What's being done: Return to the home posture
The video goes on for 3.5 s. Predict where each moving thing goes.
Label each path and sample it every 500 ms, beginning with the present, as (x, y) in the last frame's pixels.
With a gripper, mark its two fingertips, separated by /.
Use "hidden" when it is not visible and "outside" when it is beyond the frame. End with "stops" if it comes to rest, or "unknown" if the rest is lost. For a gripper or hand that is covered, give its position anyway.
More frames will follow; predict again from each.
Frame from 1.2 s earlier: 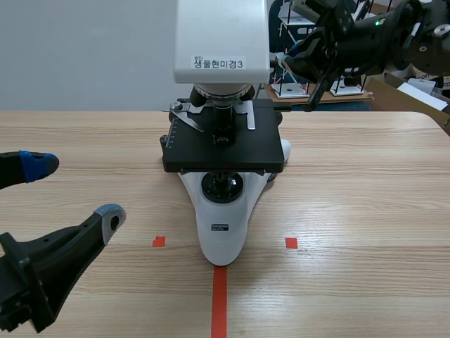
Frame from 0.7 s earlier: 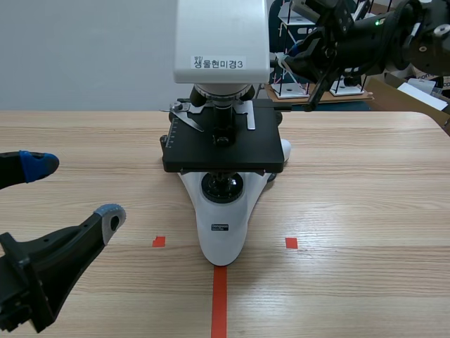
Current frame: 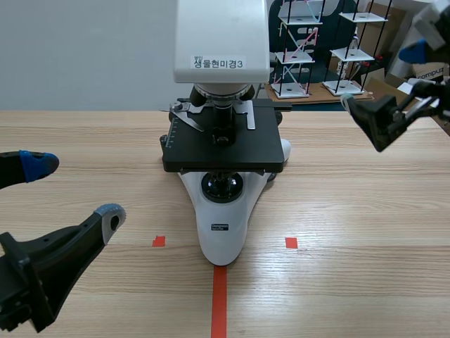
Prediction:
right gripper: (401, 55)/(345, 99) (427, 121)/(357, 160) (427, 148)/(350, 188) (420, 154)/(344, 194) stops

